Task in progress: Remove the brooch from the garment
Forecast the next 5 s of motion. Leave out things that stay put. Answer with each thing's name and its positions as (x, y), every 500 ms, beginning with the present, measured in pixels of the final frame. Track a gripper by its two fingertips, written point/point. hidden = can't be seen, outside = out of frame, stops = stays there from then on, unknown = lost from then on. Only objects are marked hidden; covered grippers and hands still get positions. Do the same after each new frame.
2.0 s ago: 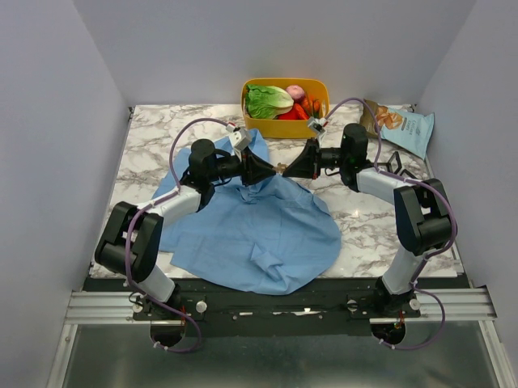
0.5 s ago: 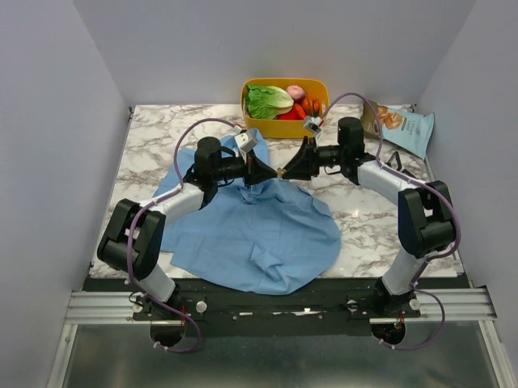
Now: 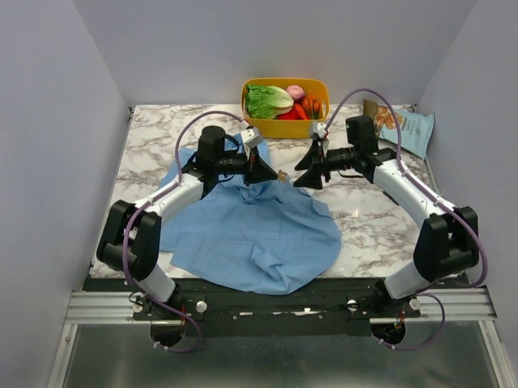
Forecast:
small gold brooch: (282, 175) (285, 188) (290, 196) stops
robot's left gripper: (278, 176)/(278, 176) (281, 188)/(281, 188) (286, 194)/(286, 194) stops
robot's right gripper: (293, 184)/(295, 169) (297, 189)/(300, 168) (298, 189)/(302, 168) (299, 190)/(302, 168) (298, 196)/(300, 174) (293, 198)/(293, 181) (292, 198)/(292, 186) (292, 202)/(292, 192) stops

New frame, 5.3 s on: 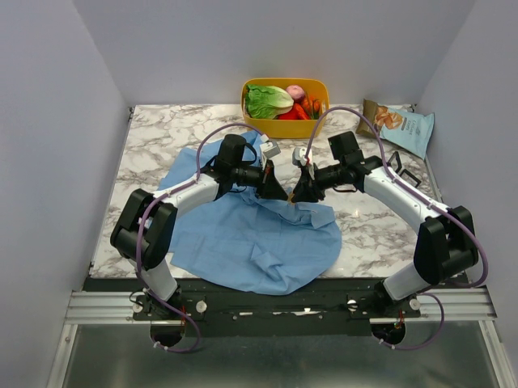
robot's right gripper: (291, 200)/(291, 195) (291, 201)/(291, 194) (291, 203)/(290, 187) (295, 201)/(295, 180) (294, 201)/(295, 178) (294, 199)/(295, 178) (294, 198)/(295, 185) (292, 201)/(292, 191) stops

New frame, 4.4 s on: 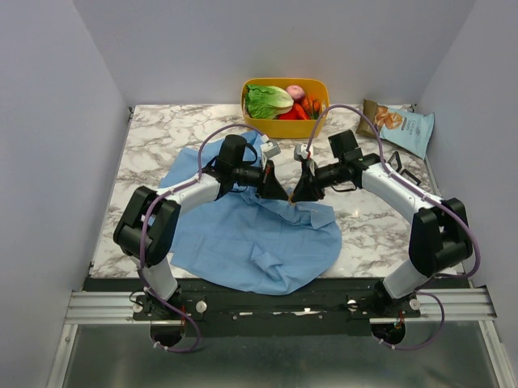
robot's right gripper: (292, 199)/(292, 196) (292, 198)/(292, 195) (292, 197)/(292, 195) (292, 197)/(292, 194) (293, 196)/(293, 194) (293, 197)/(293, 192) (295, 195)/(295, 183) (295, 198)/(295, 191) (295, 199)/(295, 195) stops

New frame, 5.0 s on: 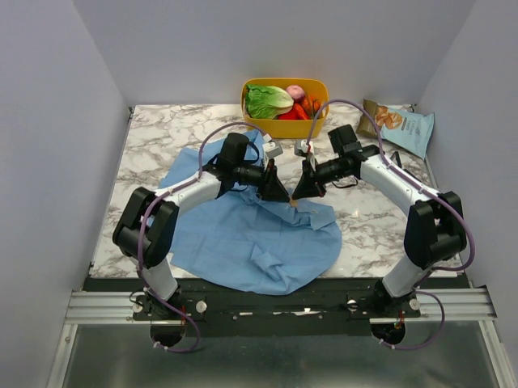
small gold brooch: (293, 202) (292, 200) (291, 198) (290, 192) (292, 183) (299, 172) (304, 173) (302, 178) (296, 182) (293, 182) (287, 188)
robot's left gripper: (288, 194)/(290, 199) (280, 196)/(282, 204) (282, 204)/(282, 204) (285, 202)/(285, 202) (285, 201)/(285, 201) (285, 201)/(285, 201) (283, 192)/(284, 197) (279, 185)/(283, 191) (278, 181)/(286, 194) stops
robot's right gripper: (293, 196)/(293, 196) (293, 195)/(293, 195) (293, 193)/(293, 193) (292, 187)/(292, 187) (294, 179)/(294, 179) (305, 167)/(305, 167) (305, 170)/(305, 170) (306, 173)/(306, 173) (298, 177)/(298, 177) (298, 176)/(298, 176) (290, 181)/(290, 181)

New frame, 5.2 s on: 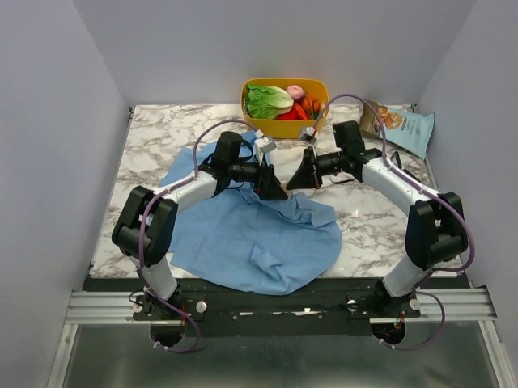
robot's right gripper: (287, 186)/(287, 186) (287, 185)/(287, 185) (288, 185)/(288, 185) (288, 188)/(288, 188) (288, 188)/(288, 188) (288, 188)/(288, 188) (288, 188)/(288, 188) (288, 188)/(288, 188) (290, 190)/(291, 175) (292, 198)/(294, 177) (287, 200)/(290, 178)

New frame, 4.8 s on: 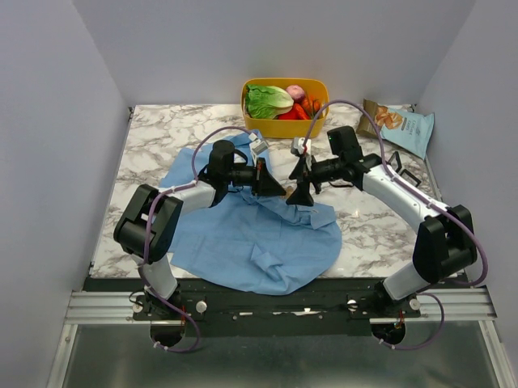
robot's right gripper: (287, 201)/(290, 178) (287, 200)/(290, 180) (287, 200)/(291, 181) (286, 201)/(289, 182) (286, 203)/(289, 185) (286, 198)/(288, 183) (286, 198)/(287, 187) (286, 198)/(287, 189) (287, 198)/(289, 185) (292, 189)/(293, 179) (291, 190)/(291, 183)

